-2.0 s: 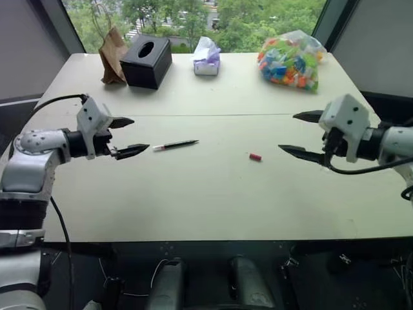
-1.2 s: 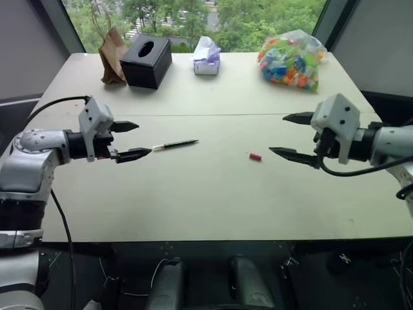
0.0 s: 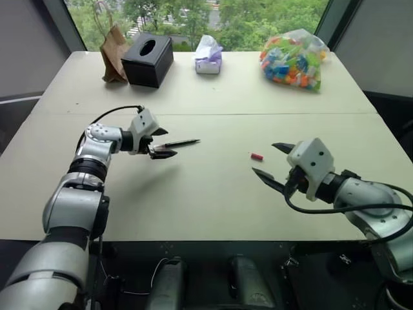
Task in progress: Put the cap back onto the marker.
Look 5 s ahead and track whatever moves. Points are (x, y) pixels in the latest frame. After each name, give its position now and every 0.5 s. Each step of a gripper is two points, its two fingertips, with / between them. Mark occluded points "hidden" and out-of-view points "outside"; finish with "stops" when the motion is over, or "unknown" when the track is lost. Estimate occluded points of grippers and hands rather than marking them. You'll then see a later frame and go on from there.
black marker: (176, 145) (177, 145) (178, 145) (179, 148) (181, 156) (180, 160) (178, 160) (179, 159) (188, 158) (197, 160) (200, 160)
red marker cap: (256, 157) (256, 157) (256, 157) (256, 157) (256, 157) (256, 157) (255, 157) (255, 158) (251, 159) (241, 158) (238, 159)
left gripper: (169, 132)/(178, 153) (171, 138)/(177, 152) (172, 144)/(175, 151) (174, 149)/(175, 153) (175, 157)/(176, 161) (173, 161)/(175, 166) (171, 162)/(172, 166) (172, 160)/(173, 165) (180, 157)/(181, 162) (189, 159)/(190, 163) (192, 158)/(192, 163)
right gripper: (271, 145)/(252, 168) (279, 142)/(257, 165) (286, 140)/(262, 163) (287, 140)/(264, 162) (275, 143)/(258, 162) (266, 145)/(253, 163) (257, 151)/(248, 165) (251, 153)/(246, 161) (247, 155)/(244, 161) (236, 155)/(234, 161) (233, 155)/(232, 162)

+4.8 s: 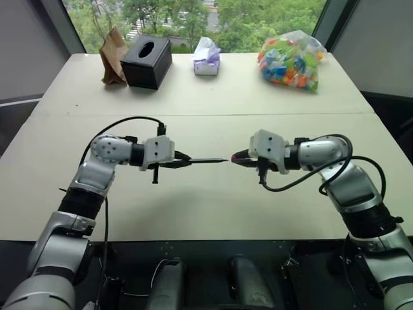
black marker: (199, 161) (202, 160) (204, 161) (206, 163) (205, 162) (204, 163) (204, 161) (203, 158) (205, 162) (205, 157) (206, 155)
red marker cap: (239, 159) (237, 159) (236, 162) (236, 165) (235, 164) (233, 165) (232, 163) (231, 160) (232, 163) (233, 158) (233, 156)
left gripper: (191, 159)/(192, 163) (194, 158)/(194, 162) (196, 159)/(196, 163) (198, 159)/(198, 164) (197, 158)/(197, 163) (196, 159)/(196, 164) (196, 158)/(196, 163) (195, 154)/(195, 160) (196, 158)/(196, 163) (197, 154)/(197, 159) (197, 151)/(197, 157)
right gripper: (234, 155)/(232, 161) (232, 156)/(230, 162) (231, 159)/(229, 166) (230, 161)/(228, 168) (230, 160)/(228, 167) (228, 161)/(226, 167) (226, 159)/(225, 166) (225, 156)/(224, 162) (226, 160)/(225, 167) (227, 154)/(226, 162) (227, 152)/(226, 159)

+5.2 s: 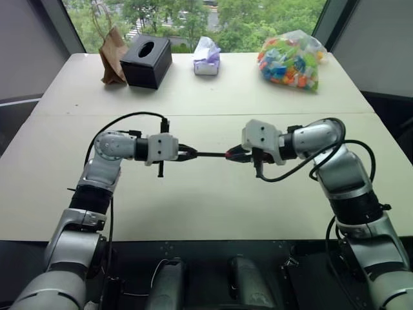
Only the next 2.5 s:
black marker: (206, 154) (216, 157) (203, 158) (151, 145) (132, 162) (127, 172)
red marker cap: (233, 155) (243, 159) (228, 156) (169, 128) (143, 142) (132, 152)
left gripper: (197, 151)/(197, 156) (210, 154)/(210, 159) (194, 156)/(194, 161) (144, 150)/(148, 154) (127, 168)/(132, 169) (114, 178)/(131, 178)
right gripper: (227, 151)/(226, 158) (217, 154)/(217, 169) (221, 152)/(221, 184) (237, 136)/(228, 167) (240, 132)/(229, 163) (241, 130)/(228, 160)

